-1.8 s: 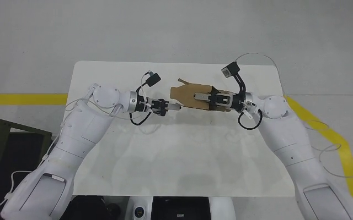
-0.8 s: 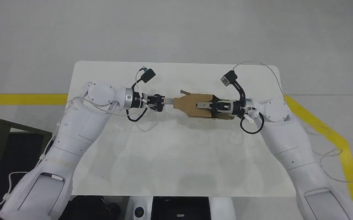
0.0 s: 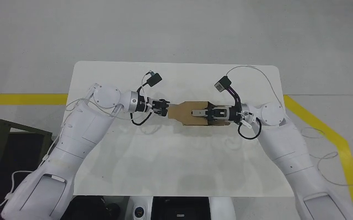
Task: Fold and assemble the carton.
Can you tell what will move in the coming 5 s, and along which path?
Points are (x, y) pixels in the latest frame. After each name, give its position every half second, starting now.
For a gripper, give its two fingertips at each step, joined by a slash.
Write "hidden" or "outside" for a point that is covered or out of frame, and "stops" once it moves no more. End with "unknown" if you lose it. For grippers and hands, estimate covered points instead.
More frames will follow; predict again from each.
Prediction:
brown cardboard carton: (197, 114) (198, 112) (201, 110) (203, 109) (199, 109) (198, 109) (196, 109) (195, 109) (195, 108) (196, 110) (191, 112)
robot's left gripper: (167, 110)/(182, 108) (169, 109)/(183, 107) (163, 107)/(175, 103) (164, 110)/(178, 107) (164, 112)/(178, 108) (166, 113)/(181, 109) (169, 113)/(183, 108) (171, 113)/(185, 108) (171, 113)/(182, 105) (170, 111)/(181, 104) (153, 92)/(166, 93)
robot's right gripper: (191, 113)/(191, 113) (188, 114)/(188, 114) (198, 107)/(198, 107) (195, 107)/(195, 107) (189, 108)/(189, 108) (186, 108)/(186, 108) (185, 108)/(185, 108) (185, 108)/(185, 108) (186, 106)/(186, 106) (186, 106)/(186, 106) (178, 110)/(178, 110)

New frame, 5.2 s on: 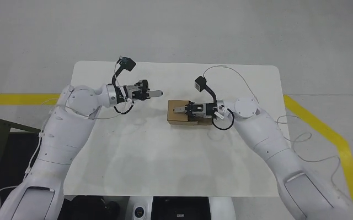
robot's left gripper: (148, 86)/(162, 94) (142, 85)/(157, 105) (141, 85)/(157, 109) (146, 91)/(154, 122) (157, 97)/(161, 129) (163, 100)/(165, 133) (168, 100)/(171, 132) (170, 99)/(175, 130) (171, 98)/(177, 129) stops
robot's right gripper: (173, 110)/(173, 110) (171, 110)/(174, 114) (176, 109)/(179, 114) (185, 112)/(189, 115) (193, 115)/(197, 118) (201, 123)/(201, 123) (196, 127)/(196, 127) (187, 121)/(187, 121) (181, 119)/(181, 119) (188, 117)/(188, 117) (191, 114)/(191, 114)

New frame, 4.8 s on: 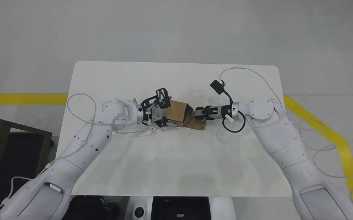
robot's right gripper: (193, 113)/(193, 114) (186, 115)/(187, 115) (181, 114)/(181, 115) (182, 112)/(182, 112) (197, 113)/(198, 113) (204, 117)/(210, 120) (200, 119)/(206, 123) (192, 115)/(197, 118) (184, 113)/(188, 116) stops

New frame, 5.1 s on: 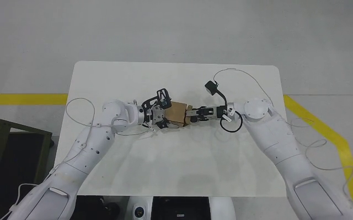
robot's right gripper: (186, 113)/(189, 116) (185, 113)/(188, 115) (185, 113)/(189, 114) (187, 112)/(190, 114) (187, 113)/(188, 116) (186, 115)/(188, 117) (184, 115)/(187, 117) (181, 114)/(184, 116) (186, 112)/(190, 114) (188, 120)/(188, 120) (184, 119)/(184, 119)

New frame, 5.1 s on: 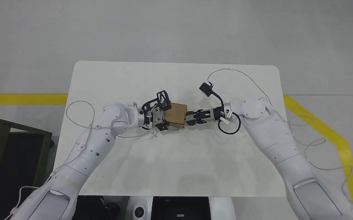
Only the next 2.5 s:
robot's left gripper: (169, 102)/(178, 131) (160, 97)/(172, 124) (136, 78)/(156, 98) (106, 57)/(129, 71) (95, 47)/(122, 61) (95, 47)/(122, 61)
robot's right gripper: (184, 119)/(184, 119) (193, 112)/(193, 112) (213, 95)/(219, 89) (224, 87)/(242, 68) (229, 81)/(250, 61) (229, 81)/(250, 61)

